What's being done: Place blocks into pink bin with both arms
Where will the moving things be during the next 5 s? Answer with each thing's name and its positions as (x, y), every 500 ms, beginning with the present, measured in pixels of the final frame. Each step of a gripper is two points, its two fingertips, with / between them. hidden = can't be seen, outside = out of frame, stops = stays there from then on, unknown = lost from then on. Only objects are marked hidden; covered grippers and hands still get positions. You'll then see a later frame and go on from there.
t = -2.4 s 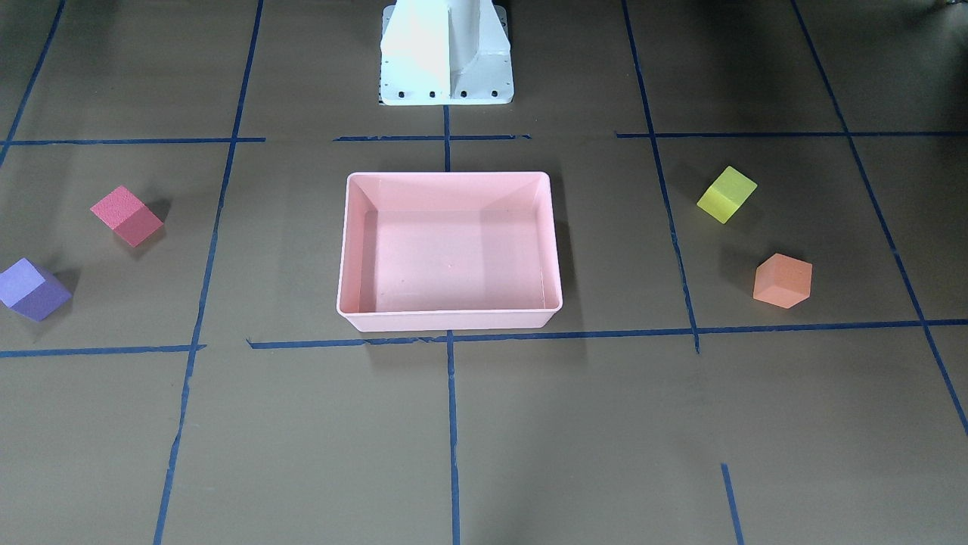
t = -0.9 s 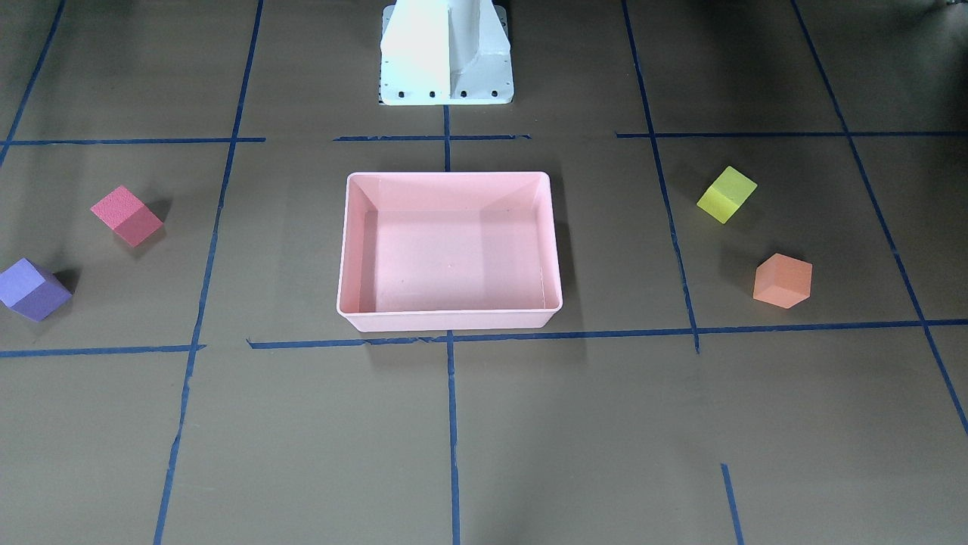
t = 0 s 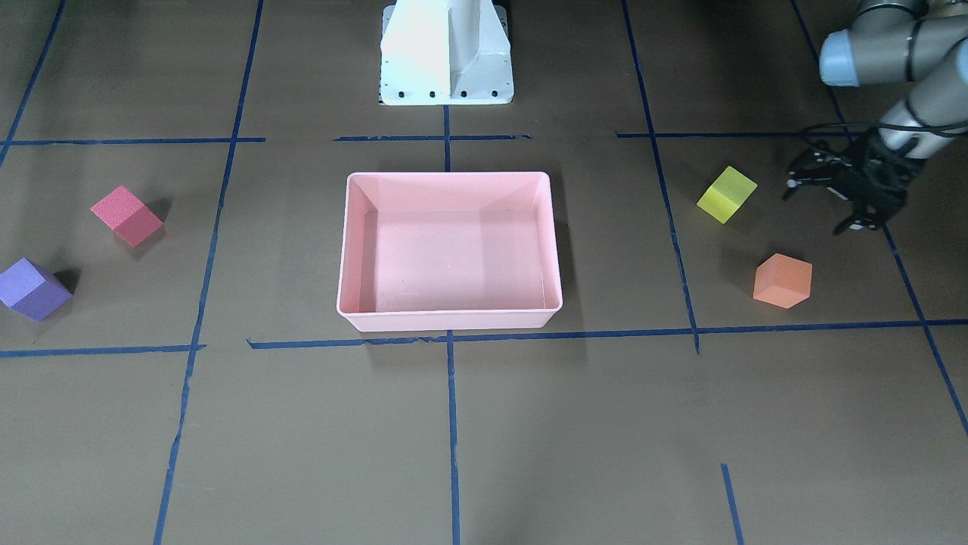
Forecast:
yellow block: (728, 194) (726, 194) (725, 195) (723, 195) (713, 194) (661, 201) (584, 201) (507, 203) (498, 244) stops
robot's left gripper: (822, 234)/(774, 202) (762, 220)/(720, 190) (745, 210)/(706, 179) (736, 209)/(699, 179) (722, 208)/(696, 188) (679, 209)/(654, 192) (589, 218)/(559, 204) (506, 212)/(465, 199) (502, 213)/(446, 200) stops
robot's right gripper: outside outside outside outside outside outside outside outside outside (16, 257)/outside (38, 271)/outside

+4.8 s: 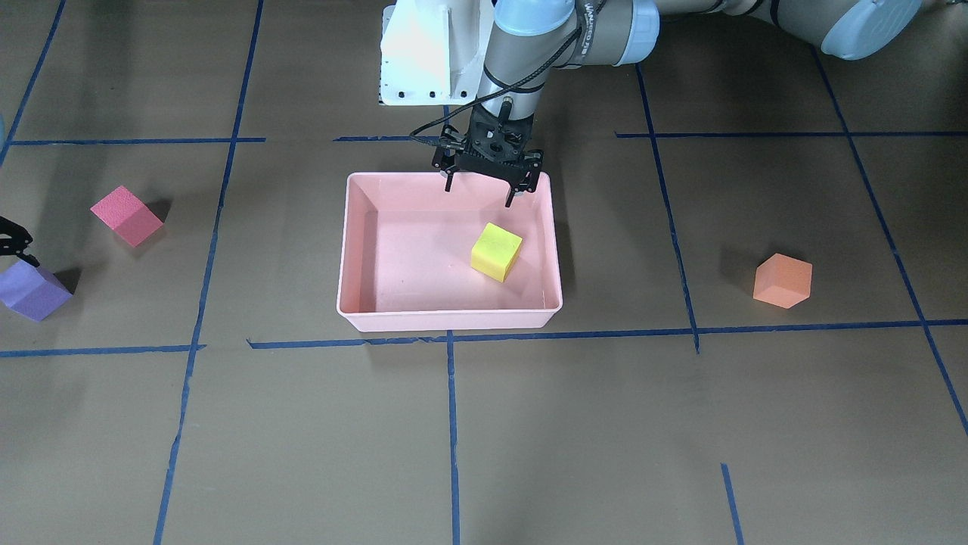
purple block: (32, 289) (34, 290) (44, 292) (68, 296) (159, 278) (256, 258) (374, 220) (430, 230) (452, 239) stops
robot's left gripper: (501, 212)/(446, 198) (505, 212)/(449, 199) (512, 213)/(458, 198) (559, 220)/(507, 197) (659, 252)/(608, 220) (767, 272)/(713, 236) (814, 272)/(760, 235) (825, 285)/(771, 252) (826, 311)/(772, 289) (815, 308)/(765, 288) (793, 291)/(747, 273)
robot's right gripper: (27, 268)/outside (47, 271)/outside (50, 280)/(16, 303) (83, 288)/(47, 304) (163, 274)/(126, 283) (294, 253)/(257, 252) (411, 217)/(376, 209) (441, 203)/(386, 191) (438, 202)/(383, 191) (427, 202)/(373, 191) (425, 203)/(371, 192)

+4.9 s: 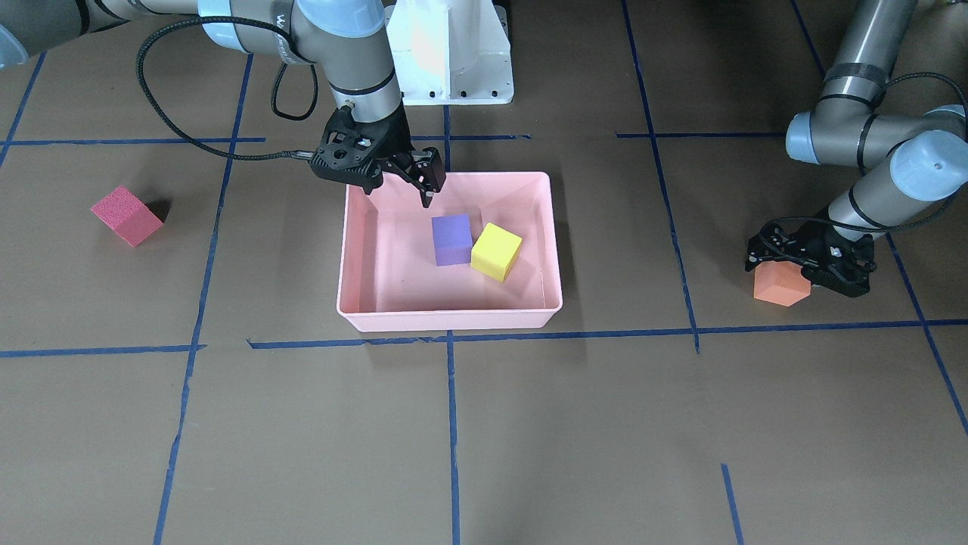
orange block: (782, 280) (760, 277) (738, 274) (649, 255) (533, 234) (464, 238) (395, 242) (386, 242) stops
robot's left gripper: (795, 292)/(748, 273) (772, 289)/(742, 276) (745, 286)/(713, 273) (666, 269)/(630, 258) (540, 240)/(502, 232) (496, 236)/(436, 229) (496, 237)/(434, 229) (497, 236)/(436, 228) (500, 236)/(440, 229) (504, 236)/(443, 229) (512, 238)/(453, 229)
robot's right gripper: (426, 203)/(371, 192) (424, 202)/(369, 192) (385, 202)/(326, 200) (269, 209)/(204, 221) (160, 205)/(90, 225) (108, 201)/(44, 227) (111, 187)/(55, 219) (138, 183)/(90, 216) (137, 187)/(90, 221) (138, 200)/(94, 231) (141, 211)/(108, 234)

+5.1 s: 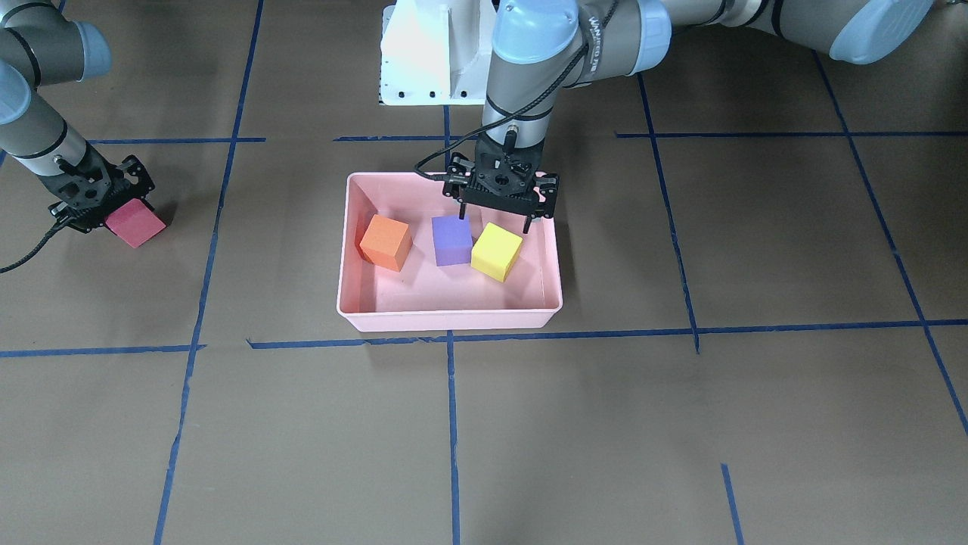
dark pink block: (132, 220) (209, 215) (287, 211) (353, 218) (388, 255) (423, 293) stops
robot's left gripper: (518, 238)/(459, 227) (585, 252)/(529, 230) (713, 274)/(656, 243) (832, 263)/(773, 233) (904, 231)/(846, 208) outside/(913, 187) outside/(957, 153) outside outside outside outside
robot's right gripper: (144, 211)/(113, 232) (193, 209)/(158, 224) (285, 208)/(245, 216) (396, 211)/(355, 212) (463, 234)/(402, 230) (394, 270)/(328, 270) (249, 308)/(176, 320) (67, 306)/outside outside outside outside

